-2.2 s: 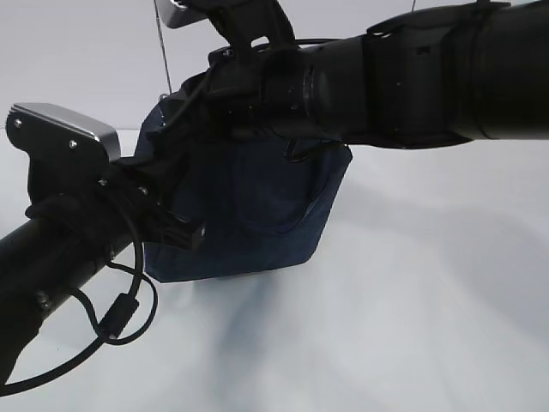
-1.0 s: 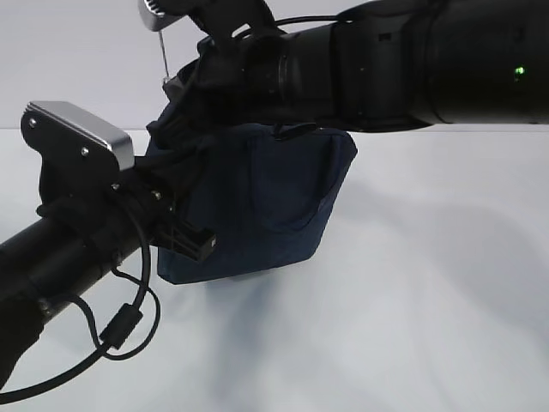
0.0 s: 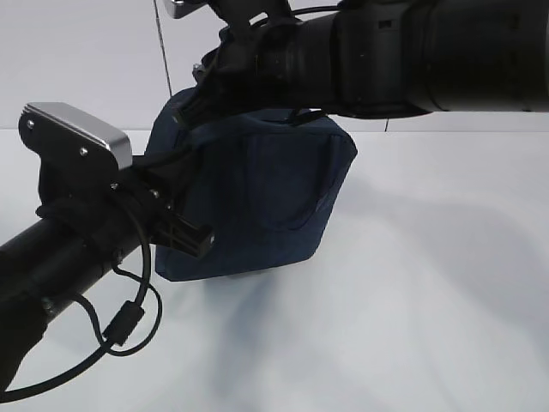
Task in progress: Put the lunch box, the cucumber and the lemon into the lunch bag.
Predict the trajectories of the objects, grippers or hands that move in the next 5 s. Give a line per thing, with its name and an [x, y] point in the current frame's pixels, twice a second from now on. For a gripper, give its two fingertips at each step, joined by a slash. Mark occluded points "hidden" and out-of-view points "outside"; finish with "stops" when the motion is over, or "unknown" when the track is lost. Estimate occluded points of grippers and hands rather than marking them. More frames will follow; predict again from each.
robot's left gripper: [202, 159]/[203, 159] [195, 157]/[195, 158] [185, 156]/[186, 156] [182, 156]/[183, 156] [179, 155]/[180, 155] [178, 156]/[179, 156] [177, 158]/[178, 158] [180, 168]/[180, 169] [178, 179]/[179, 179] [176, 190]/[177, 190] [175, 198]/[175, 198]
robot's right gripper: [217, 77]/[219, 76] [241, 82]/[242, 81] [252, 81]/[254, 81] [280, 88]/[282, 88] [315, 78]/[316, 78] [340, 110]/[341, 110] [344, 126]/[345, 126] [359, 117]/[359, 117] [365, 117]/[366, 117] [371, 115]/[371, 115] [363, 106]/[364, 106]

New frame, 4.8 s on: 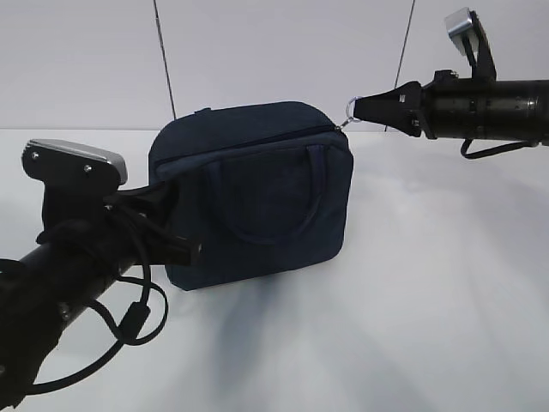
robot's left gripper: [176, 193]/[176, 193] [176, 202]/[176, 202] [182, 202]/[183, 203] [184, 203]/[184, 203] [184, 203]/[184, 203] [185, 203]/[185, 203] [174, 182]/[199, 189] [163, 177]/[202, 188] [213, 119]/[248, 146] [267, 101]/[293, 133] [274, 113]/[296, 143]
robot's right gripper: [367, 109]/[367, 109] [361, 97]/[362, 97] [366, 102]/[367, 102] [366, 117]/[367, 117] [366, 125]/[366, 126] [365, 124]/[365, 125] [365, 124]/[365, 124] [365, 124]/[365, 124] [365, 124]/[365, 124] [364, 124]/[365, 124] [315, 137]/[316, 137]

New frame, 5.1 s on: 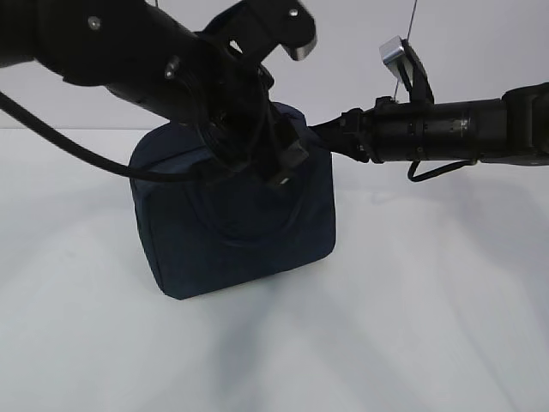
navy lunch bag: [235, 197] [221, 202] [221, 203] [222, 203] [222, 203] [223, 203] [224, 202] [227, 200] [233, 196] [236, 193] [237, 191]
robot's left gripper: [276, 124]/[297, 155] [292, 135]/[311, 166] [294, 142]/[312, 173] [297, 137]/[314, 169] [276, 137]/[290, 164] [281, 153]/[285, 162] [284, 154]/[285, 157] [286, 153]/[287, 155] [290, 148]/[291, 150] [295, 141]/[296, 144] [296, 138]/[297, 140]
robot's right gripper: [314, 137]/[315, 137] [300, 142]/[301, 142] [311, 139]/[312, 140] [321, 134]/[322, 134] [320, 134]/[321, 134] [320, 134]/[321, 134] [337, 125]/[337, 126] [344, 123]/[345, 123] [353, 121]/[354, 121] [352, 126]/[352, 127] [334, 130]/[335, 130]

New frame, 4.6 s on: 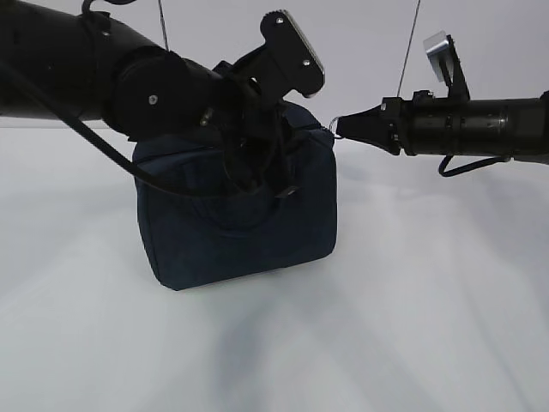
navy lunch bag: [236, 192] [237, 190] [239, 189] [241, 189] [242, 189] [244, 191] [249, 194] stops
robot's left gripper: [295, 141]/[296, 143] [297, 137]/[298, 139] [299, 131]/[301, 133] [301, 129]/[302, 131] [301, 129]/[302, 131] [301, 128]/[303, 130] [297, 120]/[310, 138] [280, 104]/[307, 139] [216, 108]/[245, 142] [31, 102]/[77, 129] outside
robot's right gripper: [350, 127]/[351, 127] [334, 132]/[335, 132] [335, 140]/[336, 140] [336, 165]/[337, 165] [337, 172]/[338, 172] [341, 165]/[360, 177] [351, 149]/[369, 163] [354, 140]/[372, 153] [378, 113]/[400, 124] [454, 106]/[489, 116] outside

